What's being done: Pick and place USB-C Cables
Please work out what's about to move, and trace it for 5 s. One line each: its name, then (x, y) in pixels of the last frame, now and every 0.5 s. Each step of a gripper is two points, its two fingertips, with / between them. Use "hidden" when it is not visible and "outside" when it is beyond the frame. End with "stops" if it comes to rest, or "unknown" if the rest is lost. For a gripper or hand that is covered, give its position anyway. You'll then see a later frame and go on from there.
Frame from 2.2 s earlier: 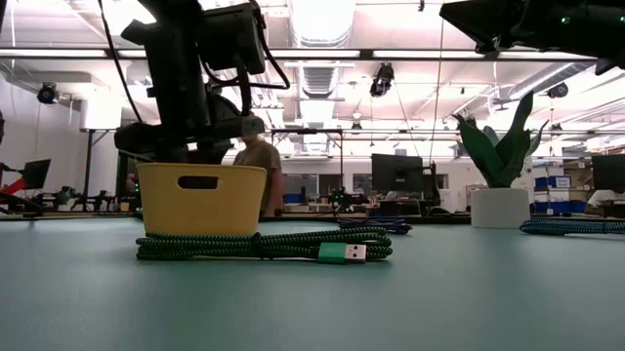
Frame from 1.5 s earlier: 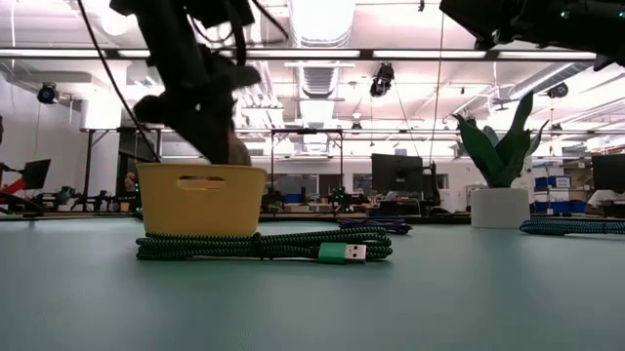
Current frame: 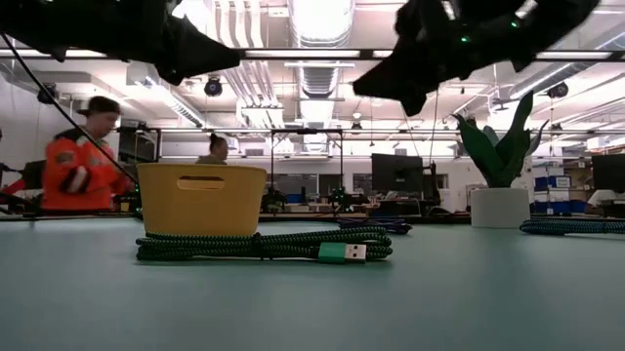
purple braided USB cable: (374, 225) (374, 225) (374, 225) (374, 225) (374, 225) (374, 225) (372, 225) (371, 225) (363, 201) (342, 175) (333, 158)
robot's left gripper: (234, 61)/(235, 58) (231, 69)/(232, 68) (228, 74)/(229, 73) (226, 76)/(227, 76) (226, 72)/(228, 72) (226, 72)/(228, 72) (226, 72)/(228, 71) (225, 71)/(226, 70) (216, 57)/(217, 55) (212, 52)/(213, 50) (211, 51)/(212, 49)
robot's right gripper: (341, 91)/(341, 93) (353, 115)/(353, 117) (337, 119)/(342, 123) (324, 170)/(337, 172) (335, 203)/(349, 202) (338, 217)/(352, 215) (341, 230)/(349, 229) (343, 226)/(345, 226) (336, 200)/(337, 199) (315, 173)/(317, 173) (306, 154)/(307, 155)

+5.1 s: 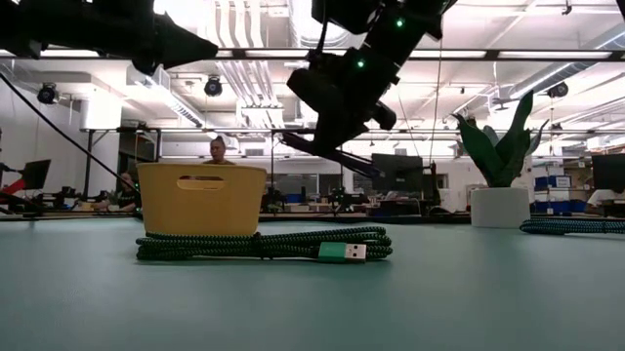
purple braided USB cable: (331, 155) (308, 131) (282, 112) (254, 95) (227, 78) (251, 112) (239, 122) (218, 162) (219, 176) (208, 164) (208, 177)
robot's left gripper: (211, 52)/(213, 50) (209, 50)/(211, 48) (204, 46)/(205, 43) (199, 38)/(201, 35) (193, 30)/(194, 26) (188, 30)/(190, 26) (188, 29)/(189, 25) (188, 30)/(190, 27) (190, 36)/(191, 33) stops
robot's right gripper: (305, 152)/(306, 152) (284, 127)/(286, 127) (251, 82)/(253, 83) (236, 64)/(237, 65) (209, 62)/(210, 64) (233, 105)/(234, 106) (221, 112)/(223, 113) (203, 153)/(205, 154) (208, 167)/(210, 168) (189, 149)/(191, 150) (190, 168)/(192, 170)

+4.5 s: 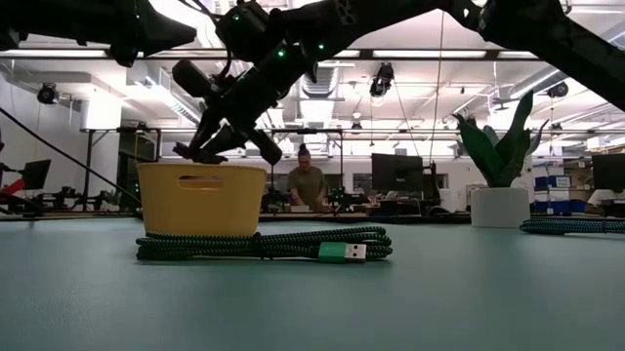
purple braided USB cable: (208, 164) (208, 177) (206, 176) (202, 171) (201, 174) (203, 183) stops
robot's left gripper: (190, 37)/(191, 34) (189, 37)/(191, 34) (190, 39)/(192, 36) (190, 39)/(191, 36) (190, 38)/(191, 35) (189, 36)/(191, 33) (189, 36)/(191, 33) (188, 34)/(190, 32) (185, 28)/(187, 25) stops
robot's right gripper: (189, 149)/(191, 150) (190, 168)/(192, 170) (185, 160)/(187, 162) (183, 154)/(185, 156) (186, 151)/(188, 153) (181, 165)/(183, 167) (181, 173)/(183, 175) (181, 173)/(183, 175) (180, 173)/(182, 175) (178, 170)/(180, 172) (177, 168)/(179, 170)

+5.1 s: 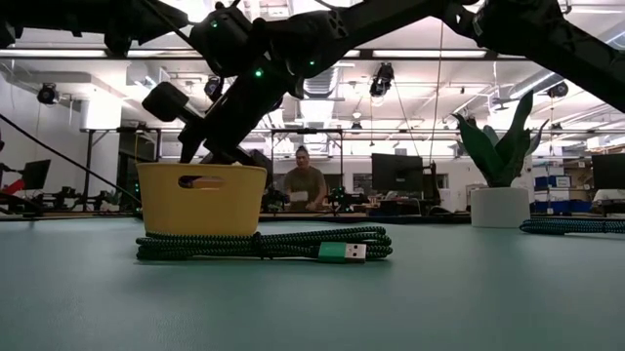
robot's left gripper: (184, 24)/(186, 21) (182, 22)/(184, 18) (181, 21)/(182, 17) (181, 21)/(182, 17) (181, 21)/(182, 17) (182, 23)/(183, 20) (184, 28)/(185, 25) (196, 45)/(197, 40) (213, 15)/(212, 6) outside outside
robot's right gripper: (177, 168)/(179, 170) (177, 169)/(180, 171) (178, 170)/(181, 172) (176, 168)/(184, 175) (178, 153)/(186, 159) (187, 88)/(191, 91) (216, 79)/(220, 80) (276, 52)/(277, 54) (341, 13)/(341, 15) outside outside

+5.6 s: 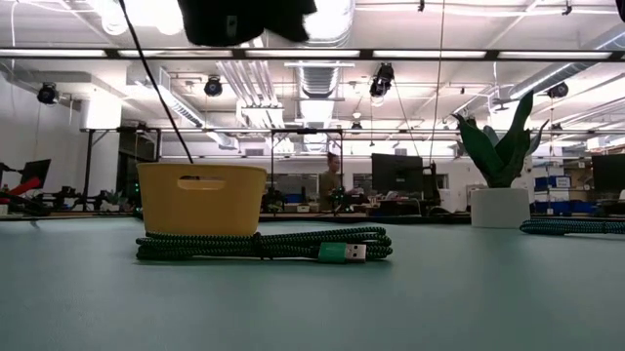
green braided USB cable: (265, 245) (265, 245) (265, 245) (263, 238) (262, 231) (257, 205) (248, 149) (238, 94) (219, 81) (193, 124) (203, 139)
robot's left gripper: (294, 33)/(299, 15) (258, 142)/(260, 137) (255, 183)/(256, 180) (271, 222)/(273, 228) (279, 230)/(280, 233) (284, 167)/(285, 166) (277, 40)/(278, 38) (257, 46)/(259, 45) (214, 93)/(217, 92) (191, 129)/(194, 128) (212, 139)/(214, 138)

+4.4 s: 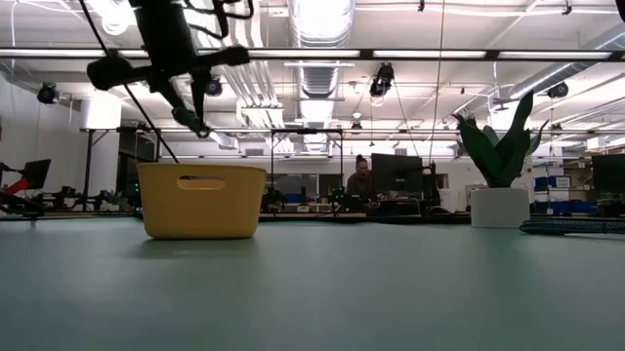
green braided USB cable: (191, 122) (201, 136) (206, 150) (201, 156) (199, 160) (198, 165) (198, 171) (198, 179) stops
robot's left gripper: (193, 124)/(195, 124) (210, 134)/(212, 133) (207, 152)/(209, 152) (203, 157)/(205, 156) (207, 163)/(209, 163) (204, 163)/(206, 163) (191, 174)/(194, 174) stops
robot's right gripper: outside outside outside (437, 20)/(437, 20) (463, 1)/(463, 1) outside stops

